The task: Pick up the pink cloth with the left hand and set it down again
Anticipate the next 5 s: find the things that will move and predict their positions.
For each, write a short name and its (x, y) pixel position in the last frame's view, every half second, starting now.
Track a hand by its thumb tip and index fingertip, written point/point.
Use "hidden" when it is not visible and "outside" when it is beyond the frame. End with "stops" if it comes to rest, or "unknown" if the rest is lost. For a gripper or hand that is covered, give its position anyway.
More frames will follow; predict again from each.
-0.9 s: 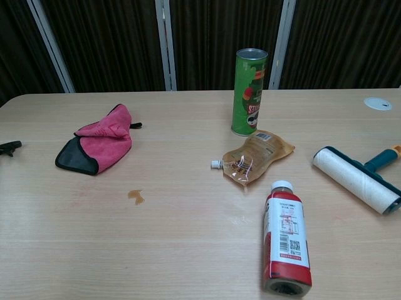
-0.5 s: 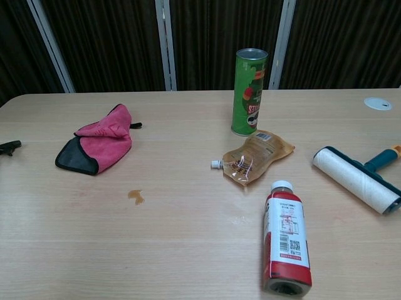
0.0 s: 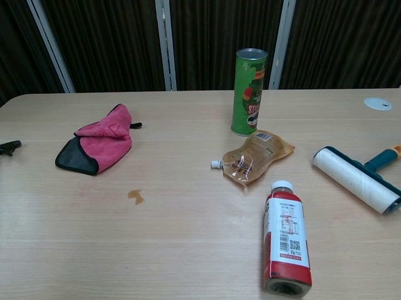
pink cloth with black trim: (98, 143) (98, 143) (98, 143) (98, 143) (98, 143) (97, 145) (87, 157) (89, 163) (107, 171) (136, 192) (140, 196)
left robot hand: outside outside (25, 116)/(39, 68) (69, 136)/(84, 96) (93, 147)/(104, 116) (97, 147)/(104, 131) (88, 145)/(90, 139) (101, 147)/(102, 142) (126, 172)/(128, 165) (154, 203)/(157, 196) (145, 199)/(149, 193)

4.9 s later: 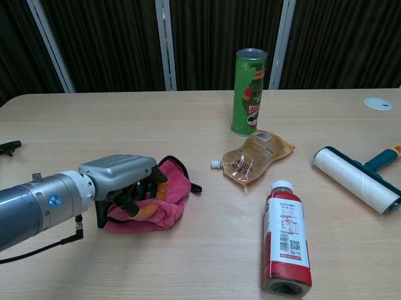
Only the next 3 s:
pink cloth with black trim: (146, 200) (117, 178) (96, 155) (80, 116) (78, 133) (77, 146) (77, 146)
left robot hand: (157, 207)/(160, 201) (98, 168)/(103, 163) (73, 128)/(76, 123) (64, 77)/(64, 73) (52, 100)/(58, 70) (43, 118)/(53, 67) outside

